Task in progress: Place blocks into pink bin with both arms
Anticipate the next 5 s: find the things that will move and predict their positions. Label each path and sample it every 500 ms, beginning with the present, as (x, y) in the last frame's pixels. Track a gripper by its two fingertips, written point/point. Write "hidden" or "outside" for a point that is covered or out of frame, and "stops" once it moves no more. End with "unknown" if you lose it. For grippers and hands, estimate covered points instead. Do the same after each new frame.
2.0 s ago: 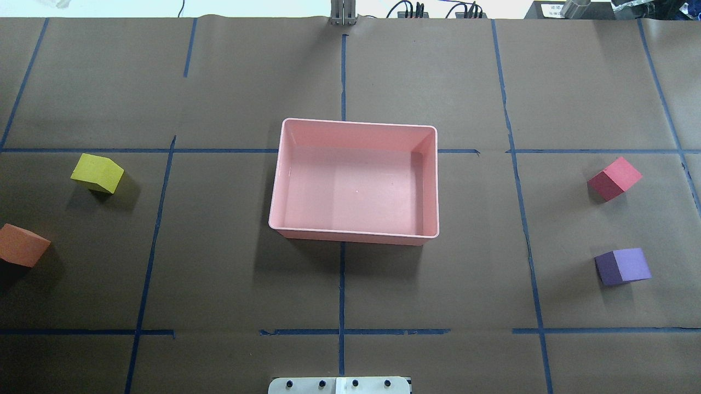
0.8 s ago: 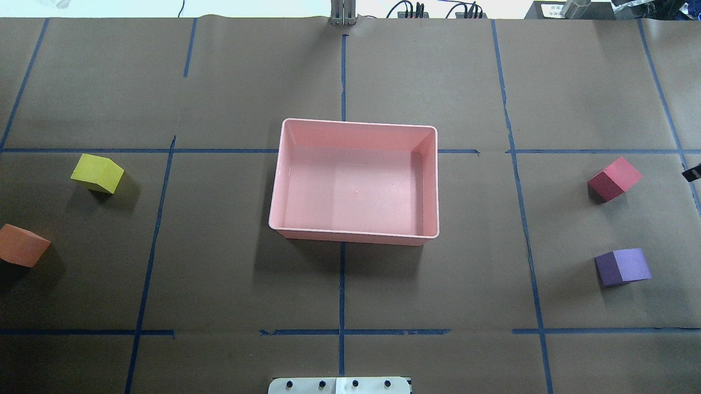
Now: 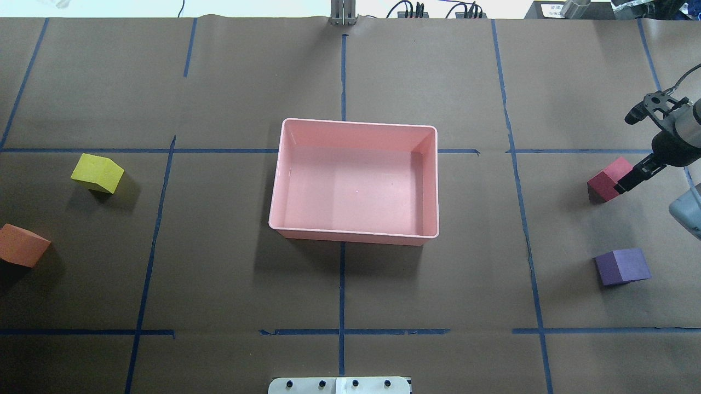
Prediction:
red block: (614, 178) (614, 178) (601, 171) (557, 149) (514, 127) (434, 135) (375, 172) (355, 182) stops
robot's left gripper: outside outside outside outside outside outside outside outside outside (14, 149)/(48, 164) (67, 161)/(101, 172)
robot's right gripper: (617, 189)/(644, 170) (608, 193)/(634, 174) (603, 191)/(621, 178) (578, 168)/(598, 158) (507, 127)/(533, 126) (417, 133)/(446, 140) (359, 168)/(389, 177) (356, 168)/(401, 179) (428, 128)/(475, 131) (558, 98)/(601, 90) (669, 98)/outside

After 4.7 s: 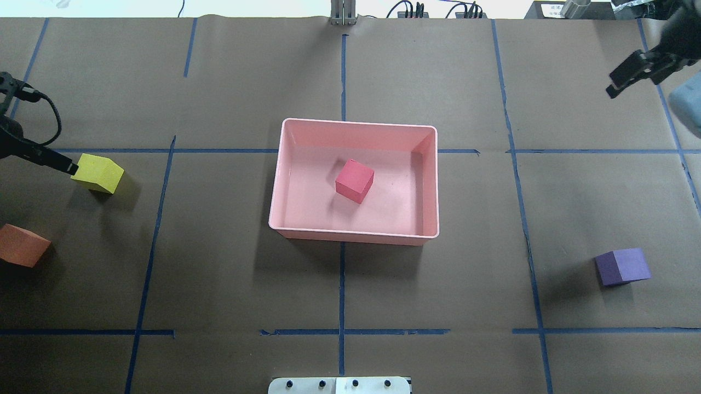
yellow block: (98, 173) (103, 173) (108, 173) (114, 173) (161, 141) (233, 128) (300, 170) (298, 200) stops
robot's left gripper: (39, 156)/(73, 169) (78, 165)/(112, 175) (88, 175)/(122, 185) (106, 176)/(128, 182) (141, 142)/(163, 147) (229, 128)/(257, 126) (291, 162)/(324, 160) (285, 166)/(330, 162) stops
robot's right gripper: (610, 95)/(651, 83) (687, 101)/outside (694, 105)/outside (698, 112)/outside outside outside outside (665, 199)/outside (626, 224)/(665, 219) (615, 244)/(656, 240) (613, 254)/(653, 249)

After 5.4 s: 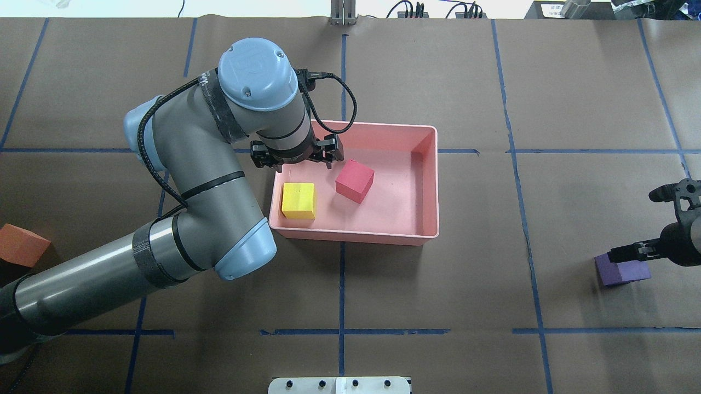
purple block: (622, 266) (619, 265) (616, 264) (602, 244) (571, 209) (502, 184) (433, 189) (399, 179) (409, 170) stops
robot's left gripper: (282, 167)/(328, 164) (282, 168)/(327, 165) (268, 175)/(312, 176) (218, 169)/(260, 181) (136, 159)/(174, 181) (65, 163)/(99, 189) (15, 189)/(44, 217) outside/(18, 239) outside/(16, 241) outside/(17, 243) outside/(20, 251)
robot's right gripper: (611, 257)/(650, 251) (609, 269)/(647, 263) (607, 273)/(633, 268) (593, 259)/(618, 254) (561, 215)/(588, 215) (482, 177)/(515, 182) (414, 196)/(447, 202) (411, 192)/(461, 199) (437, 182)/(488, 186) (442, 183)/(493, 186) (443, 183)/(494, 187)

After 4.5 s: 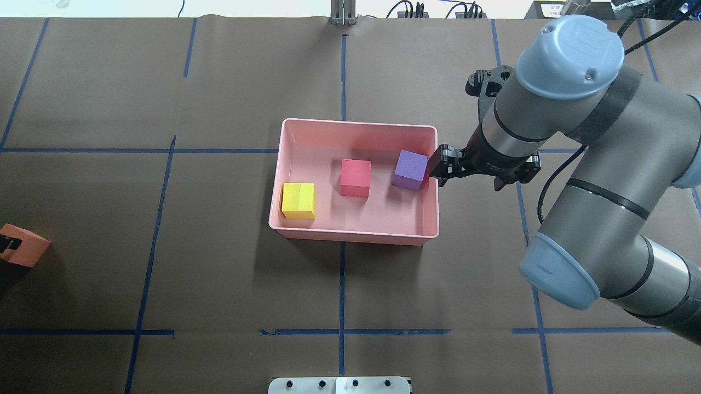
orange block: (22, 245) (23, 246) (25, 246) (26, 246) (48, 230) (83, 202) (170, 162) (289, 163) (346, 186) (347, 213) (347, 214)
robot's left gripper: outside/(17, 244) outside/(20, 251) outside/(27, 255) (16, 239)/(44, 255) (38, 238)/(55, 248) (79, 198)/(98, 205) (169, 152)/(193, 154) (290, 162)/(318, 160) (328, 176)/(369, 172) (307, 174)/(352, 173) (219, 143)/(261, 150)
robot's right gripper: (442, 183)/(493, 186) (443, 183)/(494, 187) (447, 185)/(498, 188) (448, 185)/(499, 189) (453, 183)/(504, 185) (493, 173)/(543, 169) (581, 162)/(627, 149) (691, 171)/outside outside outside outside

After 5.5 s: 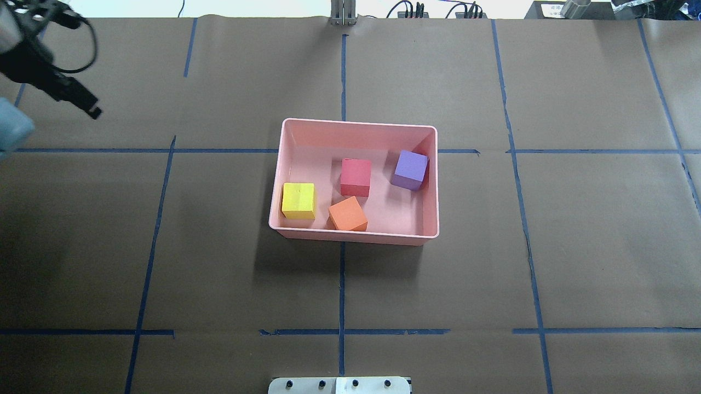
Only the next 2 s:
robot's left gripper: (60, 99)/(95, 116) outside outside outside outside

